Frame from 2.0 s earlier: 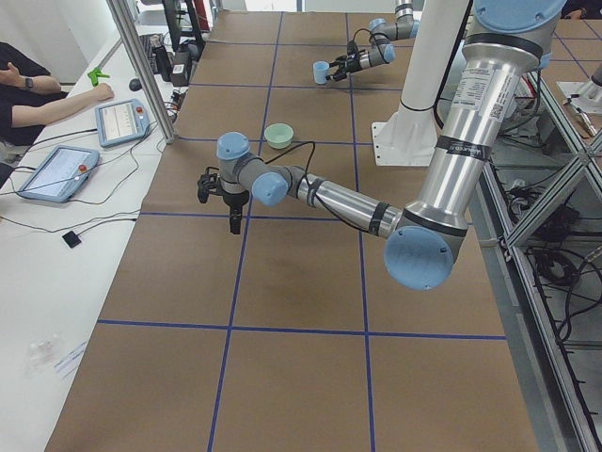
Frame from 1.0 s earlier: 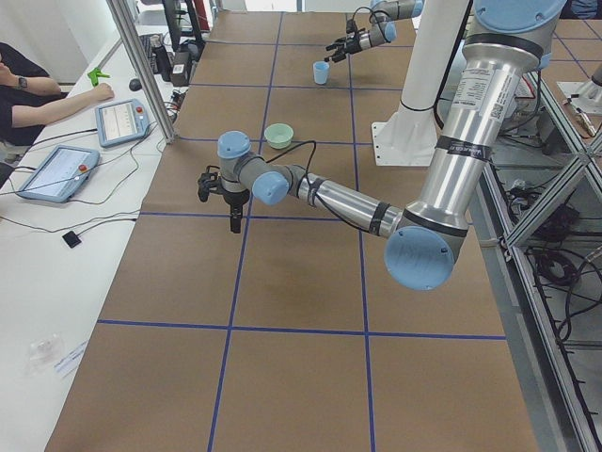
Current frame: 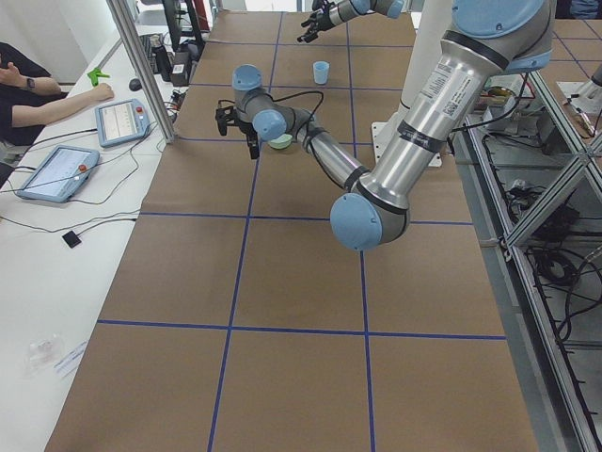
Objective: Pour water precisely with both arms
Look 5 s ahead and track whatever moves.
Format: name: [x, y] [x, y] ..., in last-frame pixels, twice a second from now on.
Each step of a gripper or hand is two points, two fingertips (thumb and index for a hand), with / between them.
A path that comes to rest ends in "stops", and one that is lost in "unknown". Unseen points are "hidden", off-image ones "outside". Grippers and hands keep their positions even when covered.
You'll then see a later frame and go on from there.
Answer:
pale green bowl: [278, 136] [278, 136] [278, 136] [278, 136] [278, 136] [278, 136] [271, 132] [263, 127] [256, 174] [264, 208] [275, 238]
robot's left gripper: [253, 160]/[249, 139] [275, 132]/[271, 114] [283, 138]/[279, 120] [279, 148]/[276, 131] [279, 150]/[277, 138] [280, 149]/[279, 143] [277, 139]/[277, 139] [265, 138]/[265, 138] [256, 186]/[256, 186] [263, 236]/[263, 236] [278, 251]/[278, 251]
robot's right gripper: [297, 39]/[301, 25] [281, 33]/[283, 19] [271, 25]/[272, 12] [275, 18]/[273, 7] [280, 13]/[278, 4] [282, 13]/[281, 4] [284, 14]/[282, 5] [289, 13]/[288, 5] [294, 13]/[294, 5] stops

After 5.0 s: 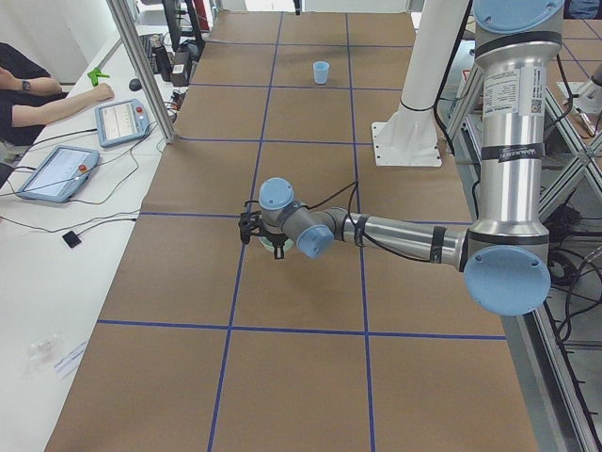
pale green bowl: [276, 240] [280, 245] [285, 251] [289, 254] stops
hand on the left: [0, 68]/[0, 75] [3, 68]/[0, 75] [6, 68]/[0, 75] [8, 67]/[1, 74] [10, 61]/[2, 68] [13, 55]/[4, 62] [14, 51]/[6, 58] [15, 52]/[7, 58] [16, 51]/[8, 57] stops
robot's left gripper: [278, 251]/[278, 250] [287, 252]/[287, 252] [290, 266]/[290, 265] [290, 273]/[289, 265] [286, 271]/[286, 246] [263, 258]/[269, 233] [237, 285]/[249, 257] [238, 311]/[250, 280] [253, 325]/[265, 294] [258, 311]/[268, 279] [259, 311]/[268, 279]
robot's right gripper: [298, 14]/[296, 6] [297, 14]/[296, 6] [296, 13]/[295, 6] [296, 13]/[294, 6] [297, 14]/[295, 6] [297, 14]/[296, 6] [296, 12]/[294, 4] [292, 10]/[292, 2] [290, 10]/[290, 3] [288, 13]/[288, 6] [284, 11]/[285, 4]

